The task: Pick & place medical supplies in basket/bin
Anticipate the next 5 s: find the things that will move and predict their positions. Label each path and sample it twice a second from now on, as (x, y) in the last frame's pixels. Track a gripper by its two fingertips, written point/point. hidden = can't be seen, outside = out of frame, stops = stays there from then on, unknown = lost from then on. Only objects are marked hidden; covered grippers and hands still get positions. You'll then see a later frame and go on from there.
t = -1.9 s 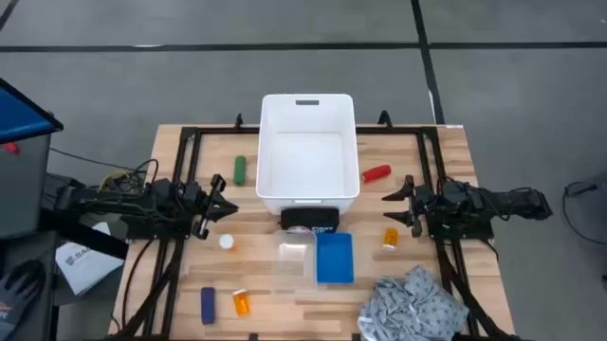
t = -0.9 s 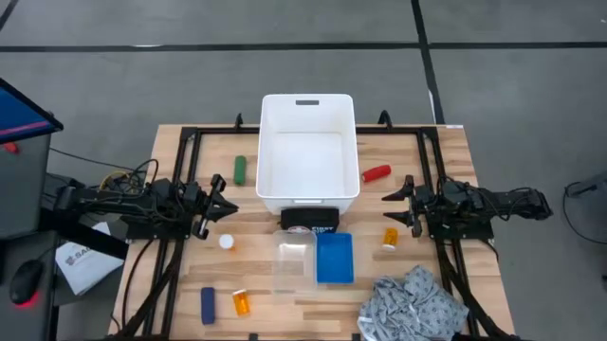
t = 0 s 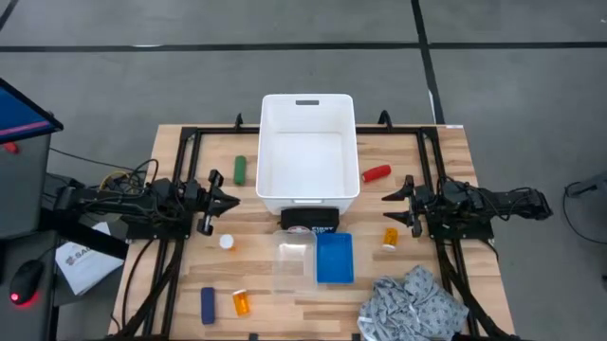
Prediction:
robot's left gripper: (239, 201)/(239, 203) (226, 188)/(226, 189) (197, 177)/(196, 178) (195, 169)/(193, 170) (195, 169)/(193, 170) (189, 164)/(185, 167) (194, 162)/(190, 166) (189, 139)/(179, 153) (198, 120)/(193, 139) (211, 125)/(208, 142) (211, 125)/(208, 142)
robot's right gripper: (382, 213)/(381, 200) (382, 212)/(381, 198) (382, 197)/(384, 184) (400, 167)/(400, 158) (402, 164)/(399, 159) (407, 155)/(404, 152) (408, 154)/(404, 153) (439, 156)/(427, 148) (410, 229)/(411, 219) (424, 290)/(433, 279) (404, 322)/(417, 313)

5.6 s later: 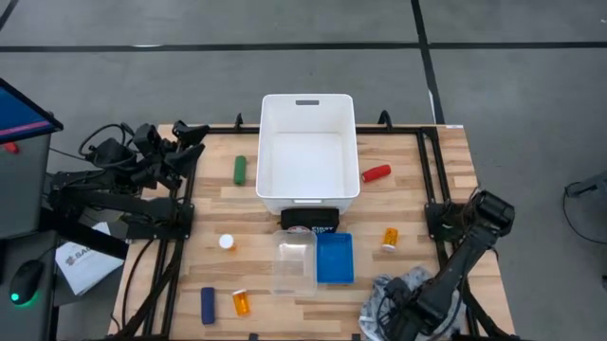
grey patterned gown: (412, 307) (399, 300) (358, 242) (309, 141) (307, 150) (303, 166) stops
robot's left gripper: (210, 127)/(206, 144) (208, 126)/(202, 143) (208, 126)/(202, 143) (204, 123)/(198, 140) (205, 122)/(200, 139) (209, 122)/(204, 138) (218, 123)/(217, 136) stops
robot's right gripper: (401, 314)/(409, 308) (406, 305)/(406, 305) (358, 229)/(358, 229) (317, 132)/(317, 132) (307, 138)/(307, 138) (309, 136)/(319, 127) (385, 158)/(386, 137) (396, 180)/(393, 162) (384, 178)/(382, 162) (381, 178)/(379, 163) (376, 182)/(374, 168)

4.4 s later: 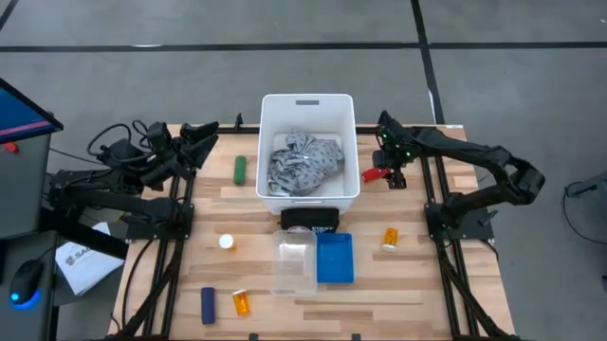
red bandage roll: (377, 173) (377, 173) (385, 190) (394, 206) (371, 246) (325, 276) (300, 272) (294, 263) (293, 257) (294, 253) (294, 258)
robot's left gripper: (219, 123)/(218, 135) (218, 122)/(217, 133) (218, 122)/(217, 133) (220, 125)/(218, 137) (230, 140)/(226, 154) (231, 142)/(228, 156) stops
robot's right gripper: (383, 177)/(381, 162) (376, 180)/(374, 166) (379, 176)/(379, 172) (391, 195)/(392, 193) (372, 256)/(372, 254) (318, 287)/(317, 284) (289, 274)/(290, 271) (293, 266)/(293, 262) (292, 264)/(294, 249) (315, 262)/(320, 245) (351, 255)/(364, 245)

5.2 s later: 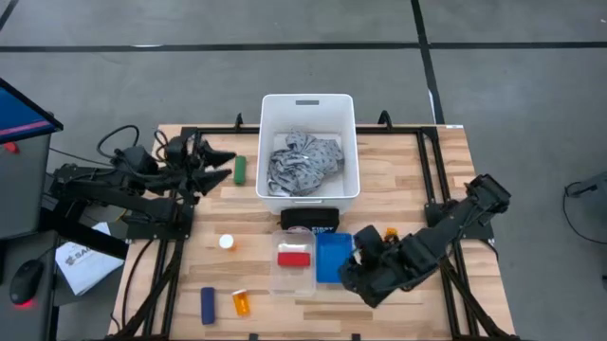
green bandage roll: (240, 170) (240, 170) (240, 170) (240, 170) (236, 169) (230, 167) (229, 215) (257, 264) (289, 253) (294, 246) (294, 245)
robot's left gripper: (237, 156)/(232, 172) (222, 154)/(236, 159) (219, 159)/(236, 161) (227, 171)/(244, 174) (233, 174)/(246, 176) (229, 172)/(232, 173) (223, 219)/(224, 221) (252, 268)/(251, 271) (293, 255)/(292, 261) (290, 239)/(288, 254) (280, 236)/(277, 253)
robot's right gripper: (345, 261)/(359, 252) (347, 254)/(361, 247) (352, 244)/(366, 237) (351, 242)/(364, 237) (352, 242)/(363, 237) (349, 238)/(359, 234) (343, 237)/(353, 232) stops

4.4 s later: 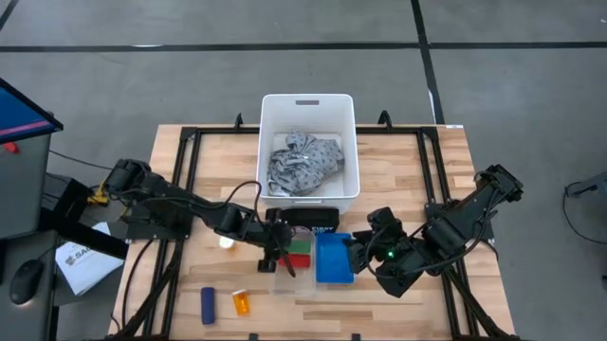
red bandage roll: (294, 260) (294, 260) (294, 260) (294, 260) (294, 260) (294, 260) (294, 260) (294, 260) (294, 260) (293, 270) (293, 275)
dark blue bandage roll: (208, 305) (208, 305) (208, 305) (208, 305) (207, 305) (206, 305) (212, 295) (269, 244) (284, 262) (291, 281) (292, 288)
robot's left gripper: (290, 240)/(289, 253) (285, 233)/(283, 250) (213, 271)/(219, 285) (194, 290)/(210, 296) (200, 308)/(217, 312) (199, 298)/(212, 301) (219, 288)/(222, 293) (279, 237)/(280, 244) (298, 262)/(295, 271) (301, 260)/(296, 277) (247, 238)/(248, 255)
robot's right gripper: (343, 239)/(352, 234) (342, 237)/(350, 232) (338, 234)/(346, 229) (338, 231)/(345, 226) (351, 218)/(357, 213) (351, 216)/(358, 211) (351, 215)/(358, 210) (353, 219)/(359, 213) stops

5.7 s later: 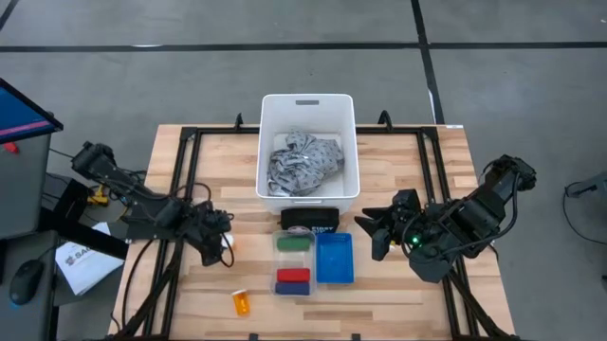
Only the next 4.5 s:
orange pill bottle with white cap: (228, 243) (228, 243) (228, 244) (230, 246) (251, 251) (289, 254) (320, 252) (328, 245) stops
robot's left gripper: (223, 226)/(227, 248) (226, 233)/(230, 255) (228, 236)/(232, 250) (231, 239)/(234, 251) (249, 247)/(249, 261) (288, 246)/(287, 261) (320, 246)/(321, 261) (328, 236)/(330, 250) (328, 242)/(329, 255) (326, 242)/(328, 256)
robot's right gripper: (355, 217)/(362, 211) (355, 218)/(362, 211) (355, 217)/(363, 210) (356, 217)/(363, 210) (356, 217)/(363, 210) (362, 227)/(369, 219) (373, 242)/(379, 232) stops

